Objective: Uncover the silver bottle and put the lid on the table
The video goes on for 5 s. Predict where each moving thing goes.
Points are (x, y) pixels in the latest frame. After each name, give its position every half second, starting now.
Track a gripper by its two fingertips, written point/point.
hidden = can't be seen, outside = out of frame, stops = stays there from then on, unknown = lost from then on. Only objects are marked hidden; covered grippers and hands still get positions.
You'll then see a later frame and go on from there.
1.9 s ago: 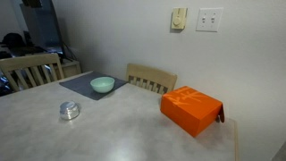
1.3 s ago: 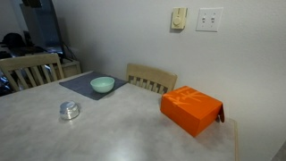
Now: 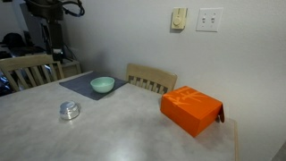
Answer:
gripper: (59, 60)/(52, 55) (60, 61)/(53, 56) (63, 75)/(56, 71) (63, 79)/(55, 74) (62, 91)/(55, 85) (59, 101)/(51, 95) (66, 105)/(57, 100) (67, 106)/(58, 101) (69, 107)/(60, 101) (71, 107)/(62, 102) (74, 109)/(65, 103)

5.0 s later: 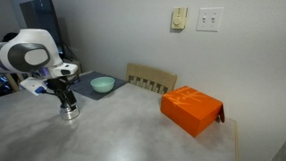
round silver lid: (67, 106) (68, 106) (68, 105) (65, 103) (66, 94) (76, 93) (80, 102) (83, 106) (88, 108) (94, 110) (99, 110)
gripper: (74, 109)/(65, 103) (74, 108)/(68, 104) (74, 107)/(68, 104) (71, 104)/(65, 102) (72, 95)/(66, 93) (83, 94)/(78, 90) (85, 107)/(80, 100) (86, 111)/(82, 105) (92, 113)/(88, 107) (97, 114)/(93, 108) (102, 114)/(99, 108)

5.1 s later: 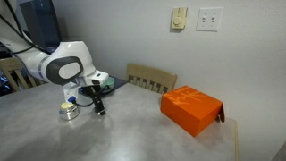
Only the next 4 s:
gripper: (103, 114)/(99, 108) (104, 116)/(100, 109) (104, 116)/(101, 109) (104, 116)/(101, 109) (105, 116)/(101, 109) (105, 117)/(100, 109) (105, 117)/(100, 108) (102, 117)/(97, 109) (92, 111)/(88, 105)

